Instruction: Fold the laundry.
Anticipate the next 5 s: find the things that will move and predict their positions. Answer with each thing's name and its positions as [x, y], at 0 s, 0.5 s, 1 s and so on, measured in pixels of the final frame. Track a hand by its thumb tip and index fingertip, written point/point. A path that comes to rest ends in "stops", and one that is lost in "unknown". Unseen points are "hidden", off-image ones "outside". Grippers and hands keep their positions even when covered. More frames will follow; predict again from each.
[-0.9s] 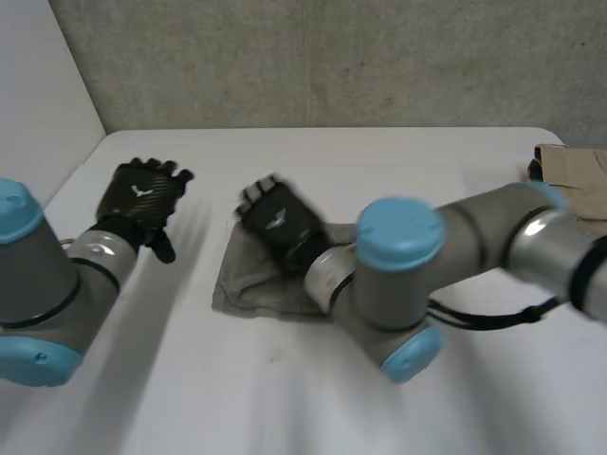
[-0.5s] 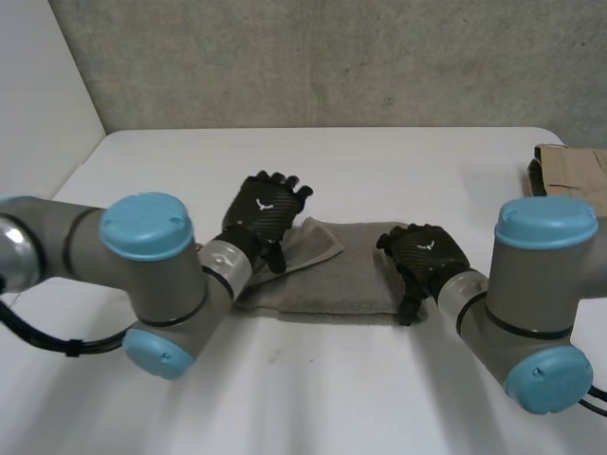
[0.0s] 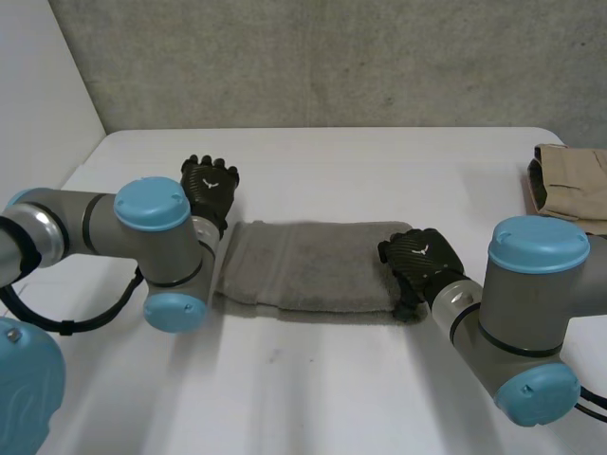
gray towel: [318, 271] [361, 282] [346, 284] [349, 287] [350, 288] [347, 288] [339, 290] [337, 291] [337, 291] [331, 291] [329, 285]
left black-gloved robot hand: [222, 233]/[234, 171] [222, 260]/[243, 184] [217, 250]/[236, 166] [300, 300]/[325, 216] [323, 309]/[348, 234] [324, 304]/[349, 240] [283, 323]/[313, 245] [286, 272]/[309, 187] [285, 324]/[307, 246] [300, 234]/[339, 143] [308, 246]/[350, 155]
right black-gloved robot hand: [401, 315]/[382, 252] [452, 301]/[438, 262] [331, 327]/[298, 282] [388, 305]/[366, 236] [423, 290]/[404, 212] [440, 281]/[418, 198] [382, 307]/[360, 236] [368, 319]/[351, 252] [378, 318]/[359, 247] [377, 362]/[342, 276] [367, 337]/[337, 269]

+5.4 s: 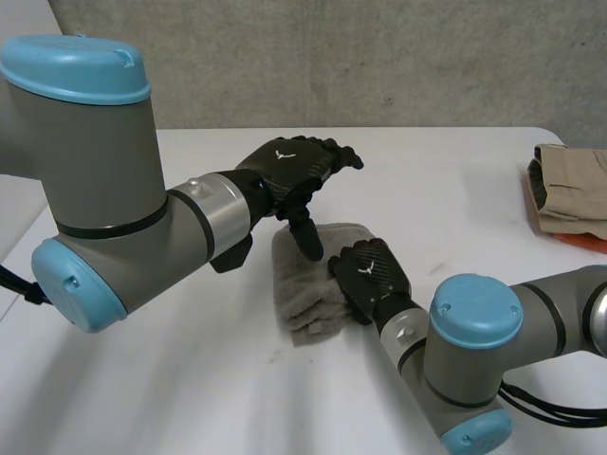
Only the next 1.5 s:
gray towel: [327, 281] [406, 218] [531, 96] [582, 159]
left black-gloved robot hand: [315, 256]/[359, 165] [317, 254]/[362, 161] [318, 258]/[364, 165] [324, 263]/[373, 168]
right black-gloved robot hand: [359, 318]/[333, 264] [443, 238]/[418, 186] [560, 86]/[533, 28] outside

